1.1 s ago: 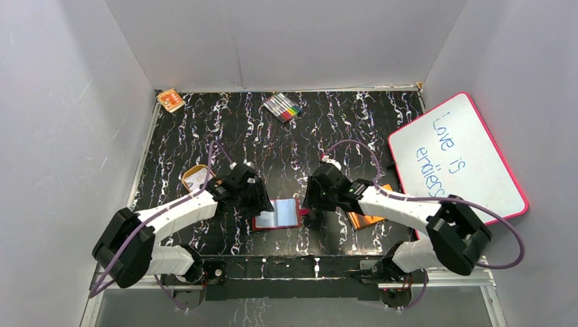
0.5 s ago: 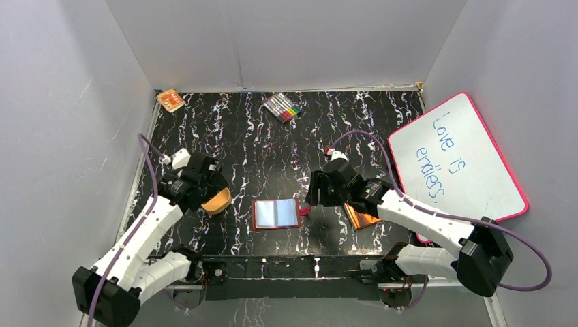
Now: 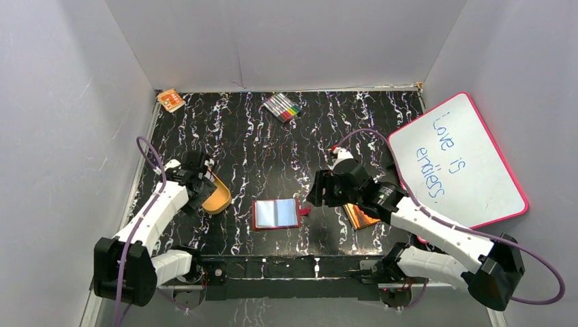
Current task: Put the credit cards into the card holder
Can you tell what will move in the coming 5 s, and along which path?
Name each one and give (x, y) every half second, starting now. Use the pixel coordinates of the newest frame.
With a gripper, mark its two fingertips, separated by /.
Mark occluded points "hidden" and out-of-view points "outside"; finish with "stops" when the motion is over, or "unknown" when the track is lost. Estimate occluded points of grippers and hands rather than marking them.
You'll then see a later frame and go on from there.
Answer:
orange oval tray: (206, 189) (211, 183) (218, 175) (241, 163) (273, 156) (293, 159) (299, 162) (298, 163) (297, 163) (298, 163) (301, 166)
white credit card: hidden hidden (212, 164) (234, 155) hidden hidden hidden (289, 154) (289, 154) (289, 155) (293, 159)
robot's left gripper: (195, 209)/(208, 196) (202, 203)/(207, 197) (211, 196)/(211, 196) (239, 175)/(239, 175) (272, 166)/(272, 166) (292, 175)/(292, 175) (294, 184)/(301, 178) (269, 184)/(285, 170) (232, 205)/(249, 195) (227, 211)/(244, 201) (231, 210)/(248, 201)
robot's right gripper: (307, 197)/(324, 196) (310, 195)/(326, 194) (314, 194)/(331, 193) (320, 195)/(337, 193) (325, 195)/(342, 194) (328, 197)/(345, 195) (327, 197)/(345, 196) (317, 190)/(337, 189) (314, 178)/(331, 184) (314, 173)/(326, 179) (324, 176)/(330, 177)

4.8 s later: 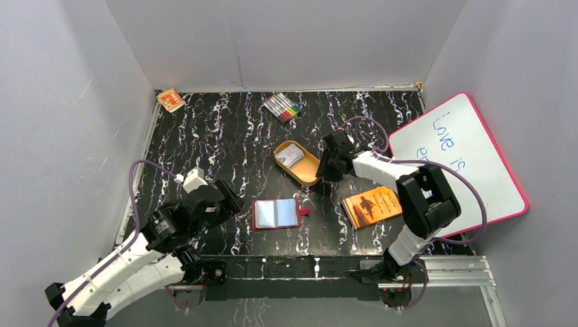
orange oval tray: (298, 163) (306, 171) (307, 177) stops
white credit card: (290, 155) (296, 164) (295, 172) stops
robot's left gripper: (228, 211)/(245, 202) (234, 210)/(251, 202) (240, 210)/(258, 204) (240, 212)/(257, 206) (241, 215)/(258, 209) (241, 217)/(257, 210) stops
robot's right gripper: (317, 175)/(326, 178) (329, 179)/(333, 180) (329, 182)/(344, 183) (300, 164)/(319, 168) (296, 174)/(314, 181) (295, 174)/(307, 179) (297, 175)/(305, 178) (301, 176)/(305, 178) (303, 174)/(304, 174) (303, 172)/(304, 172) (303, 164)/(303, 164)

